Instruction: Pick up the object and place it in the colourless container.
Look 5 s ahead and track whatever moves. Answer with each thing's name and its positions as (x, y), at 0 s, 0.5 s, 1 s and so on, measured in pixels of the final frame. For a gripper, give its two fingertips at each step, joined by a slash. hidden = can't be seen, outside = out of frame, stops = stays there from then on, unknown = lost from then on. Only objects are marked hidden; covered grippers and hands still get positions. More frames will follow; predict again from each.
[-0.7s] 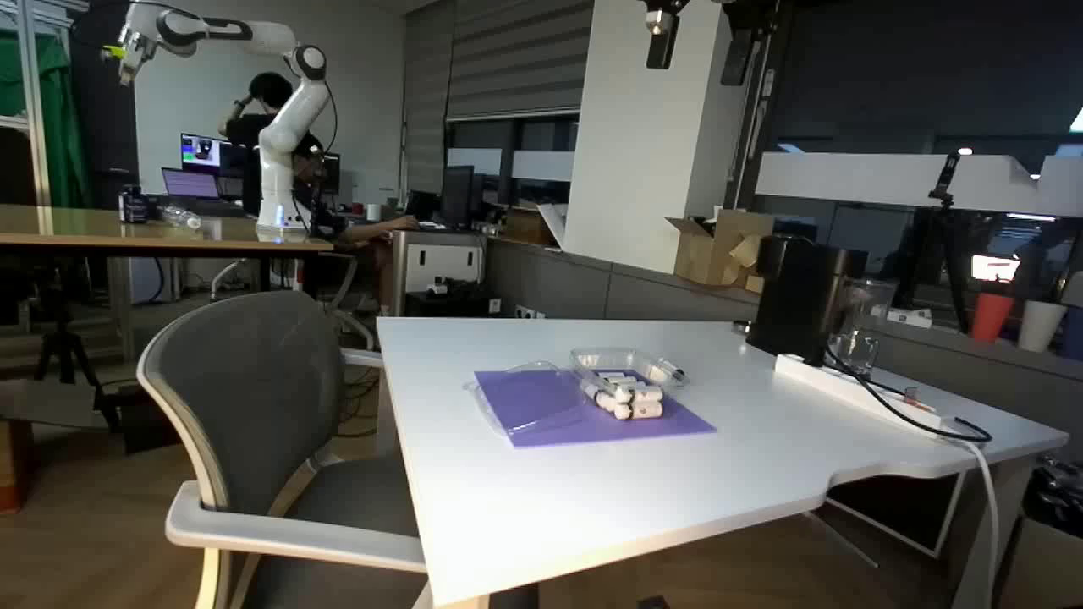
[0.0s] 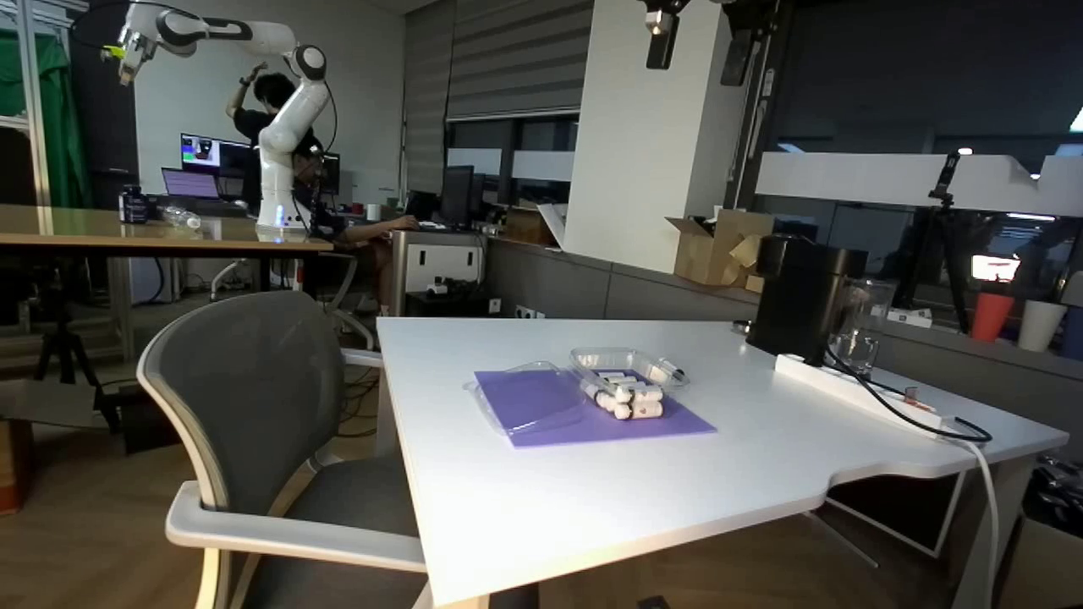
gripper: (726, 80)/(660, 64) (733, 125)/(683, 117) (747, 226)/(707, 229) (751, 262)/(712, 266) (751, 260)/(712, 265) (738, 266)/(699, 269) (703, 293)/(666, 294) (681, 322)/(647, 323) (677, 344)/(643, 345) (678, 363)/(647, 363) (673, 365)/(661, 365)

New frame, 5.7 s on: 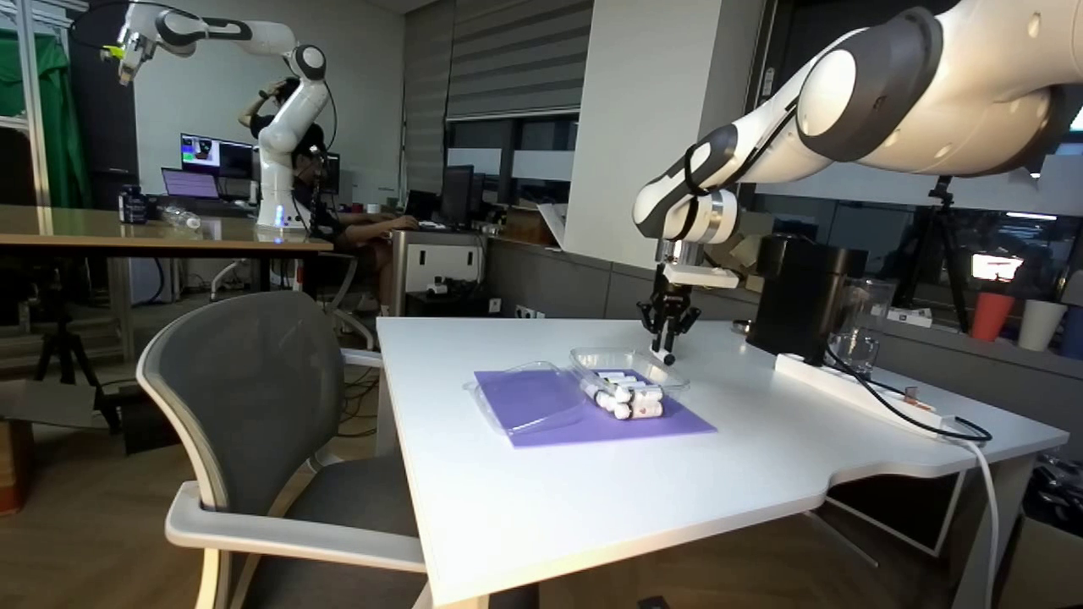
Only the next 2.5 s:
white cylinder with black end: (662, 354) (637, 316) (616, 306) (623, 323) (650, 353) (650, 372)
gripper: (667, 352)/(657, 351) (641, 311)/(632, 311) (620, 303)/(612, 303) (626, 319)/(618, 319) (655, 349)/(649, 349) (672, 349)/(656, 352)

